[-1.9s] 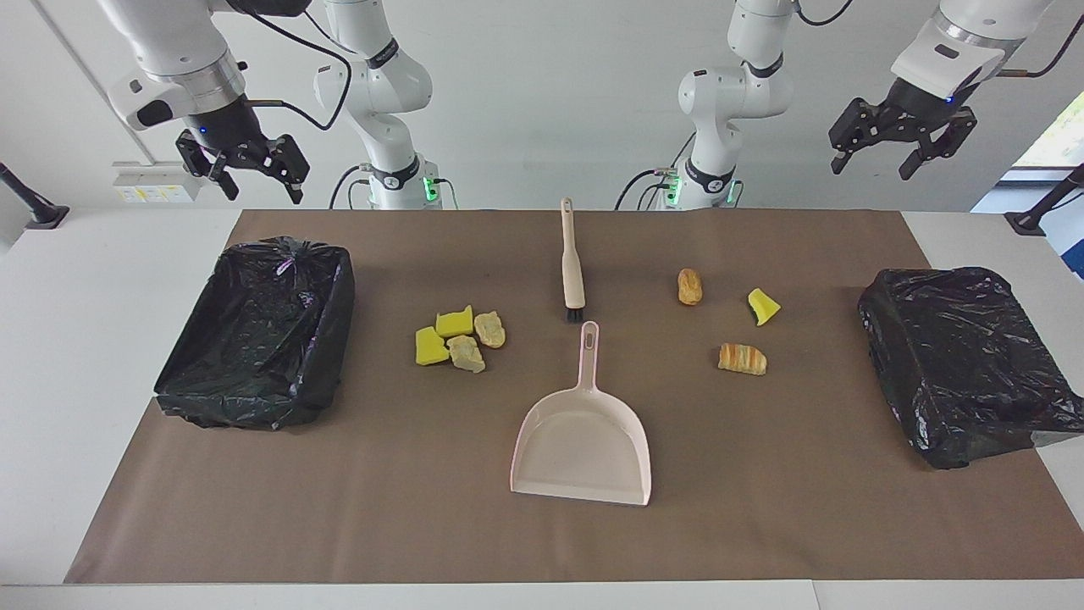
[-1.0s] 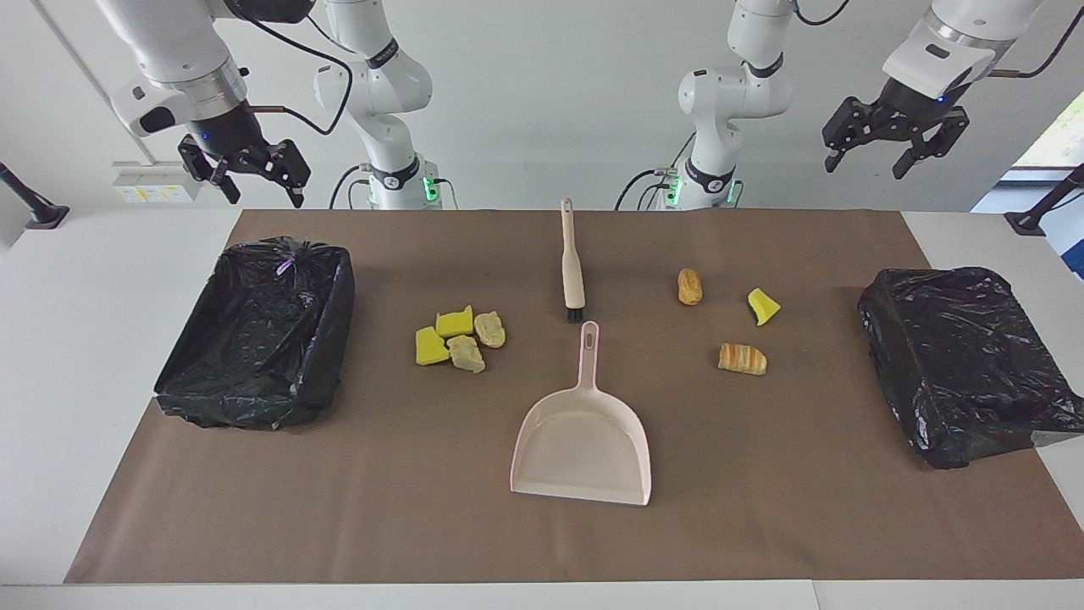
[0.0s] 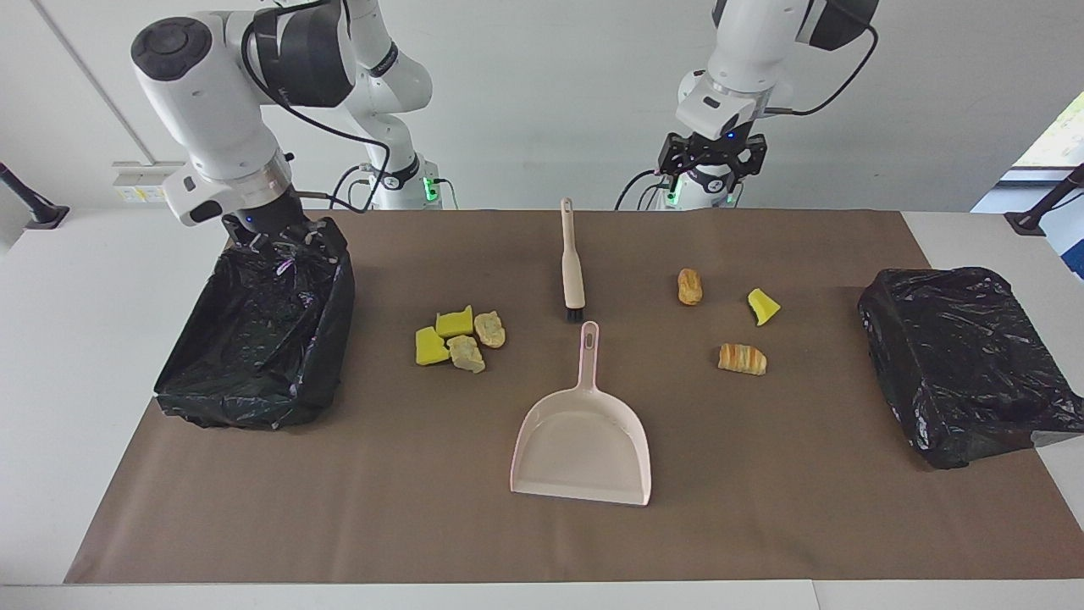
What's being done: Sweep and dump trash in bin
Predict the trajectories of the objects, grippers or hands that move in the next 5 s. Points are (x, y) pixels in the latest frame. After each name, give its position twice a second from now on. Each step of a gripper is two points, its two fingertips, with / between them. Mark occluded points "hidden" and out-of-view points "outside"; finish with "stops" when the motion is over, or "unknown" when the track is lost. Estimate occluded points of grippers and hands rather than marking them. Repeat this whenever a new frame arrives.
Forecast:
pink dustpan: (581, 435) (581, 435) (581, 435) (581, 435) (581, 435) (581, 436) (579, 437) (596, 423) (580, 351) (567, 313) (566, 311)
beige hand brush: (571, 264) (571, 264) hidden hidden hidden hidden (668, 239) (762, 273) (797, 303) (790, 332) (756, 306)
striped croissant piece: (742, 358) (742, 358) (742, 358) (742, 358) (742, 358) (742, 358) (742, 358) (742, 358) (742, 358) (737, 355) (704, 333)
robot's left gripper: (673, 190)/(726, 190) (584, 207)/(629, 208) (556, 224)/(596, 227) (550, 231)/(585, 234) (562, 233)/(573, 234) (583, 212)/(594, 212) (659, 196)/(671, 196) (743, 229)/(754, 227) (783, 263)/(794, 262) (791, 302)/(804, 306) (775, 274)/(785, 282)
robot's right gripper: (276, 261)/(333, 270) (369, 350)/(422, 361) (481, 359)/(533, 367) (550, 347)/(599, 355) (573, 354)/(620, 359) (569, 355)/(612, 360) (582, 359)/(598, 361) (564, 344)/(581, 341) (501, 300)/(512, 288) (495, 287)/(499, 273) (502, 288)/(505, 275)

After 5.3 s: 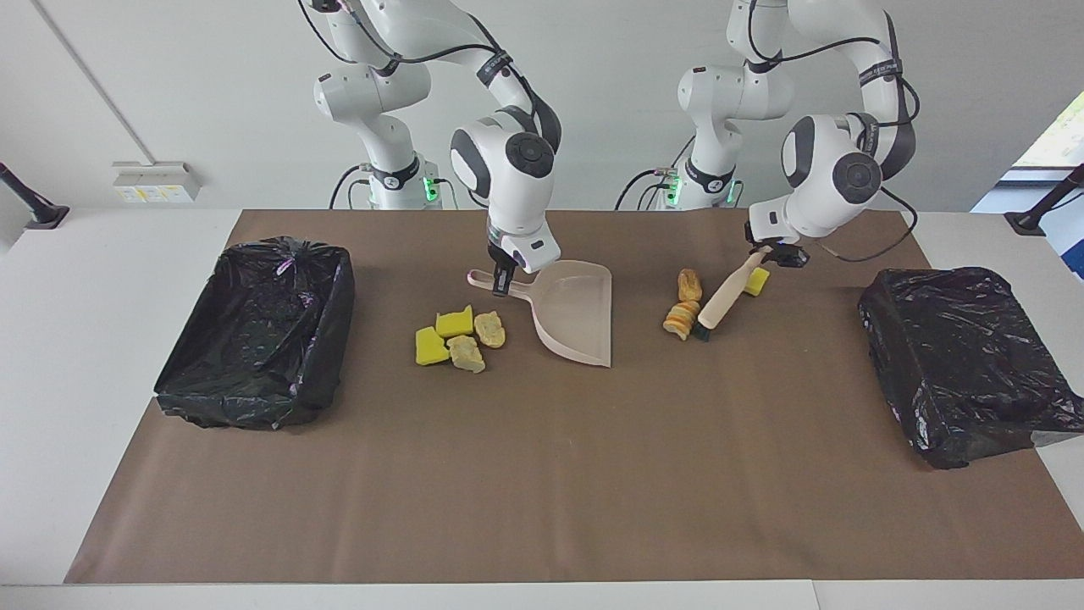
beige hand brush: (732, 288) (755, 266) (781, 246) (765, 251) (707, 274) (638, 294) (605, 279) (642, 249) (626, 258) (614, 271) (636, 300)
brown bread roll: (689, 286) (689, 286) (689, 286) (689, 286) (676, 285) (620, 280) (615, 273) (612, 273) (594, 276) (580, 279) (576, 282)
striped croissant piece: (681, 319) (681, 319) (681, 319) (681, 319) (671, 328) (626, 370) stops
yellow sponge wedge: (754, 281) (751, 281) (750, 281) (743, 284) (697, 308) (632, 347) (582, 338) stops
robot's left gripper: (754, 253)/(764, 261) (751, 224)/(763, 226) (755, 213)/(766, 209) (741, 223)/(750, 218) (680, 245)/(690, 241) (621, 264)/(632, 262) (588, 242)/(600, 242) (621, 209)/(632, 205) (602, 235)/(611, 231) (578, 239)/(588, 236) (624, 260)/(636, 260)

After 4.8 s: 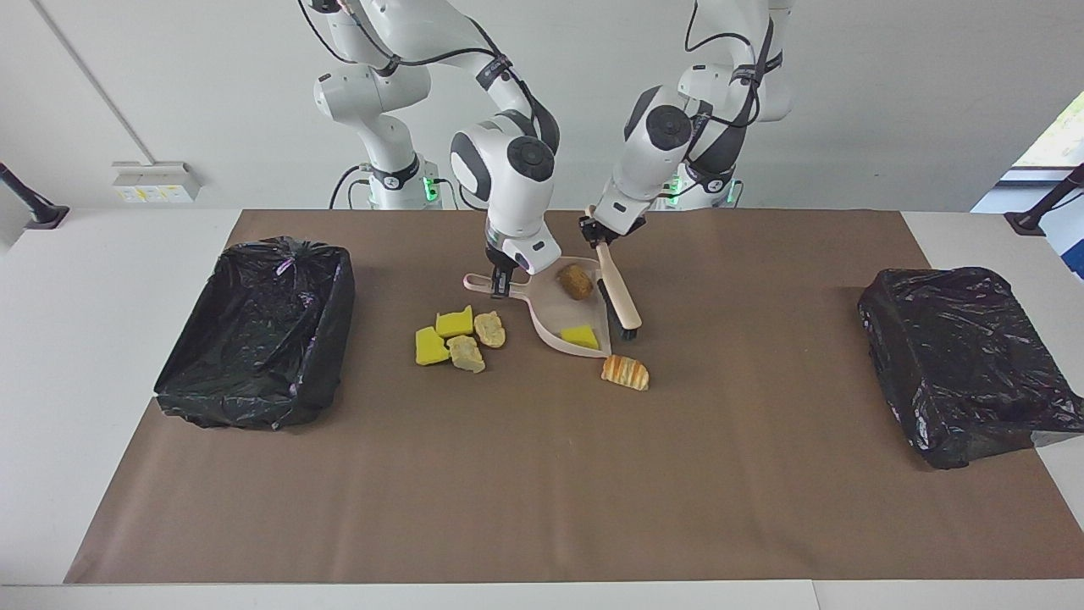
pink dustpan: (564, 305) (564, 305) (559, 313) (559, 313) (559, 313) (559, 313) (559, 314) (541, 315) (469, 317) (334, 310) (218, 301)
beige hand brush: (613, 281) (666, 326) (688, 351) (693, 358) (671, 334) (632, 289) (661, 270) (665, 245) (623, 234) (601, 238) (595, 239)
brown bread roll: (576, 281) (576, 283) (579, 295) (579, 295) (579, 294) (579, 293) (580, 294) (565, 294) (500, 292) (370, 283) (257, 278)
striped croissant piece: (625, 371) (625, 371) (625, 371) (625, 371) (610, 357) (572, 324) (573, 324) (557, 326) (487, 328) (351, 323) (236, 315)
yellow sponge wedge: (579, 337) (579, 337) (561, 349) (559, 349) (556, 345) (542, 330) (542, 331) (523, 333) (443, 337) (304, 333) (183, 323)
robot's left gripper: (594, 247)/(605, 245) (659, 286)/(671, 288) (701, 315)/(713, 321) (720, 327)/(731, 336) (703, 302)/(711, 311) (657, 258)/(665, 267) (677, 234)/(689, 238) (662, 204)/(675, 204) (605, 203)/(617, 202) (583, 208)/(594, 207) (579, 211)/(591, 210)
robot's right gripper: (496, 297)/(498, 284) (496, 296)/(498, 284) (492, 285)/(498, 274) (492, 283)/(498, 273) (491, 283)/(498, 272) (491, 283)/(497, 272) (491, 283)/(497, 272) (488, 281)/(496, 270) (402, 278)/(412, 266) (247, 275)/(260, 261) (116, 262)/(131, 249)

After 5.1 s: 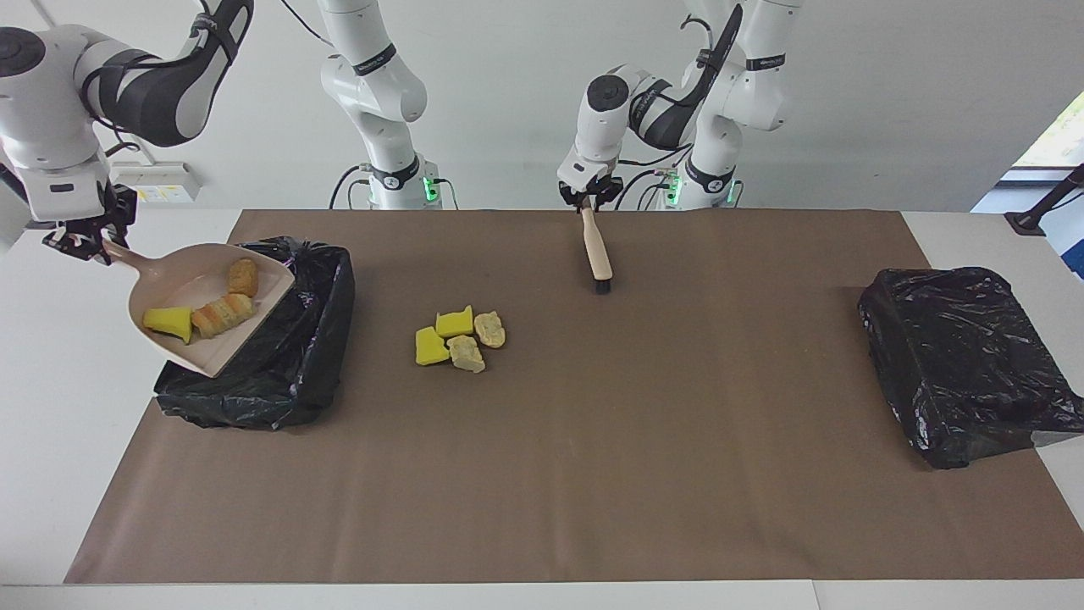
pink dustpan: (203, 300) (179, 291) (170, 286) (162, 284) (143, 274) (189, 279) (324, 318) (438, 372) (535, 392) (602, 395) (614, 400)
brown bread roll: (242, 278) (227, 268) (220, 261) (240, 277) (256, 288) hidden (256, 288) stops
striped croissant piece: (222, 313) (210, 303) (233, 307) (270, 323) stops
yellow sponge wedge: (168, 322) (161, 314) (196, 323) (242, 346) stops
robot's left gripper: (577, 211)/(592, 210) (568, 210)/(608, 210) (611, 215)/(657, 218) (697, 220)/(750, 224) (804, 192)/(863, 198) (820, 183)/(882, 188) stops
robot's right gripper: (106, 261)/(121, 249) (74, 255)/(86, 241) (65, 255)/(74, 240) (58, 257)/(64, 241) (38, 247)/(44, 230) (59, 211)/(73, 198) (245, 253)/(262, 244) (393, 294)/(411, 290) (501, 318)/(518, 315) (598, 320)/(614, 318) (600, 327)/(616, 326)

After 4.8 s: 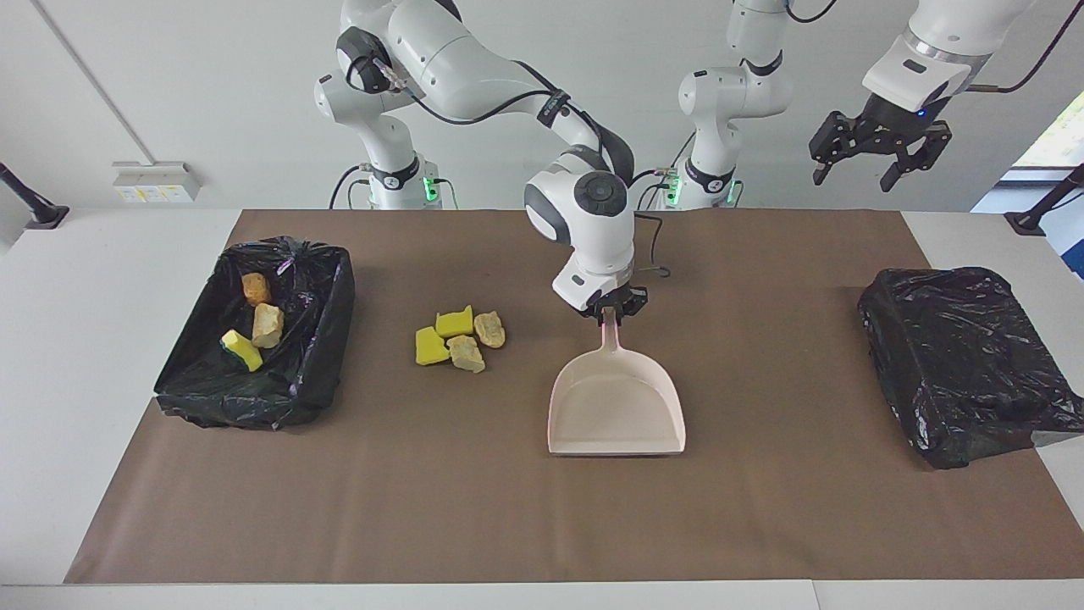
pink dustpan: (615, 398) (613, 402) (613, 402) (613, 402) (613, 402) (613, 402) (613, 402) (613, 402) (613, 402) (622, 407) (628, 380)
beige hand brush: hidden hidden hidden (594, 239) (594, 239) (594, 239) (597, 238) (589, 231) (545, 216) (488, 239) (421, 297)
robot's left gripper: (821, 181)/(884, 186) (821, 181)/(884, 186) (822, 180)/(884, 186) (819, 181)/(882, 186) (790, 212)/(853, 218) (709, 277)/(766, 282) (650, 317)/(702, 321) (602, 344)/(650, 347) (592, 350)/(634, 352) (615, 353)/(632, 354) (656, 324)/(670, 332)
robot's right gripper: (602, 324)/(617, 323) (598, 329)/(614, 329) (576, 310)/(623, 308) (544, 250)/(594, 249) (549, 183)/(592, 178) (558, 189)/(596, 182) (574, 204)/(600, 199) (580, 200)/(591, 198) (539, 175)/(551, 174) (477, 196)/(490, 197) (401, 250)/(414, 249)

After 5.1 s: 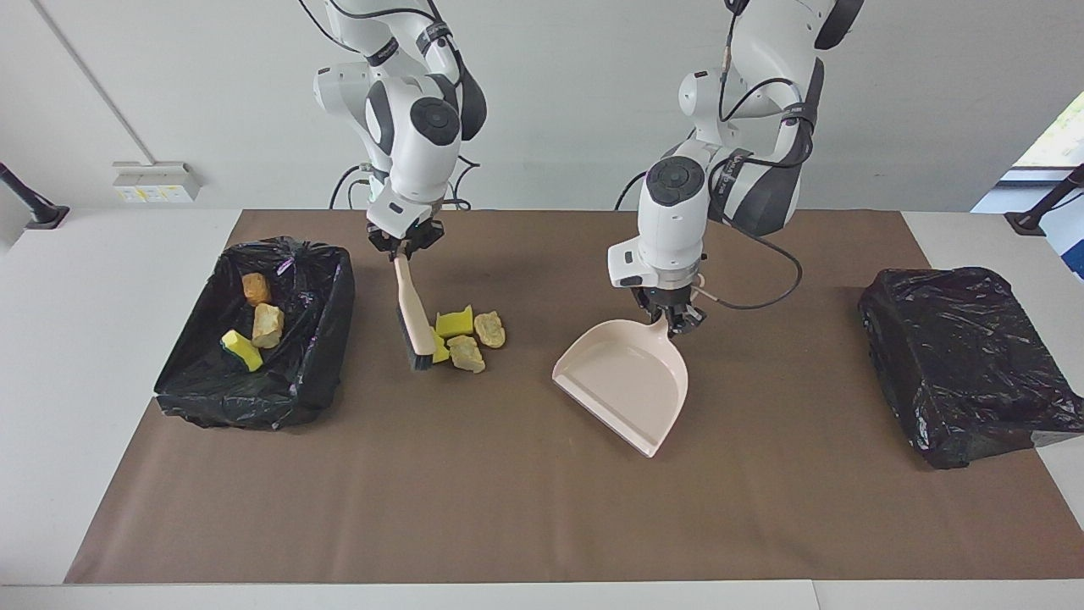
pink dustpan: (628, 376) (614, 360) (584, 332) (584, 326) (586, 325) (591, 329) (596, 332) (626, 323) (715, 290) (762, 275) (779, 266)
beige hand brush: (412, 305) (411, 322) (431, 314) (484, 301) (527, 289) (497, 287) (466, 294) (456, 303) (502, 287) (509, 283) (454, 304)
pointed yellow sponge piece: (454, 322) (458, 320) (473, 313) (516, 296) (678, 268) (695, 276) (696, 280) (696, 280) hidden (696, 280) (696, 280)
yellow sponge chunk: (430, 346) (434, 343) (446, 333) (498, 320) (550, 308) (522, 319) (492, 327) (452, 345) (476, 336) stops
rounded tan bread piece: (490, 329) (492, 328) (502, 327) (528, 318) (572, 306) (577, 306) (583, 306) (611, 298) (689, 268) (733, 260) (751, 251)
angular tan bread piece: (466, 352) (467, 353) (472, 354) (515, 351) (554, 348) (565, 350) (571, 352) (601, 344) (704, 315) (756, 299) (771, 290)
robot's left gripper: (658, 325)/(672, 334) (656, 320)/(665, 333) (624, 299)/(629, 311) (626, 297)/(632, 309) (627, 296)/(633, 308) (631, 300)/(637, 312) (638, 304)/(643, 316) (670, 295)/(676, 307) (760, 245)/(771, 256) (793, 230)/(806, 239) (826, 223)/(837, 233)
robot's right gripper: (393, 258)/(406, 257) (387, 278)/(400, 277) (419, 269)/(431, 268) (471, 256)/(483, 255) (520, 242)/(531, 239) (488, 234)/(500, 232) (436, 248)/(448, 245) (434, 260)/(446, 256) (490, 241)/(501, 237) (510, 228)/(522, 224) (444, 256)/(457, 254)

